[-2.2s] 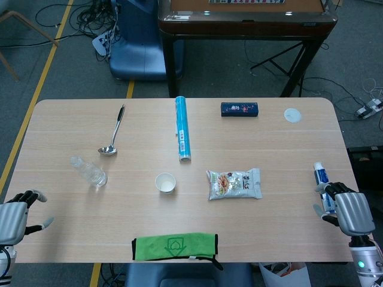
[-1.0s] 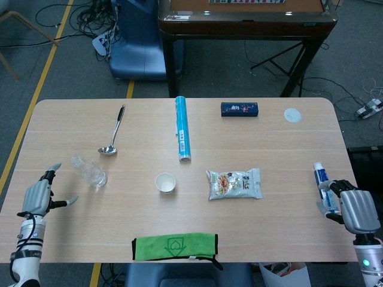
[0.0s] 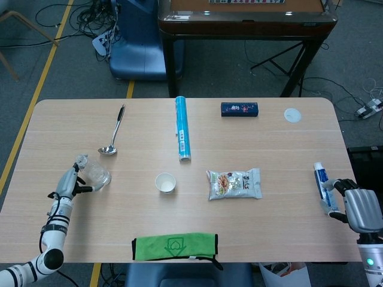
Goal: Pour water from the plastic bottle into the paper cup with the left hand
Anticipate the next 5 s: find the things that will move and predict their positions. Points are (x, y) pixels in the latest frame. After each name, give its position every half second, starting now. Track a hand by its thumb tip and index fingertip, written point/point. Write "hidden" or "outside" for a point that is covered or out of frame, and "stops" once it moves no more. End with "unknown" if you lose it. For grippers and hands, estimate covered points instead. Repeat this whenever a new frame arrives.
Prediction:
clear plastic bottle: (95, 171) (98, 171) (99, 171) (102, 171) (102, 171) (107, 170) (114, 171) (121, 173) (124, 172) (123, 169) (125, 168)
left robot hand: (103, 185)/(87, 155) (107, 182)/(92, 153) (109, 177)/(96, 152) (111, 176)/(100, 153) (111, 175)/(102, 157) (116, 175)/(107, 156) (123, 179)/(118, 159) (126, 182)/(127, 163) (126, 183)/(130, 164) (127, 182)/(132, 164) (130, 181)/(135, 164)

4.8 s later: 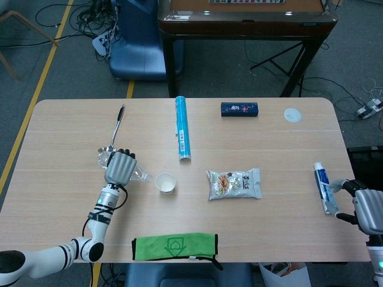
clear plastic bottle: (123, 168) (127, 167) (129, 166) (130, 166) (130, 166) (128, 170) (125, 173) (118, 169) (104, 167) (92, 170) (91, 172)
left robot hand: (127, 181)/(133, 164) (133, 181)/(139, 163) (136, 181)/(142, 163) (138, 181)/(143, 163) (138, 181)/(143, 163) (134, 183)/(139, 165) (129, 183)/(131, 164) (122, 180)/(117, 159) (114, 173)/(102, 154) (103, 173)/(86, 157) (101, 177)/(82, 160)

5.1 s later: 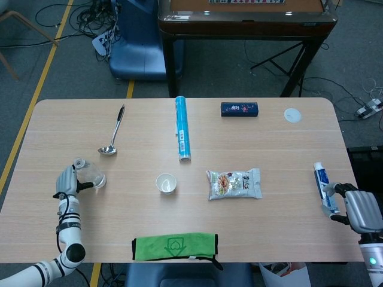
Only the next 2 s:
left robot hand: (101, 178)/(81, 160) (98, 183)/(77, 158) (85, 196)/(72, 164) (74, 214)/(71, 182) (72, 228)/(71, 203)

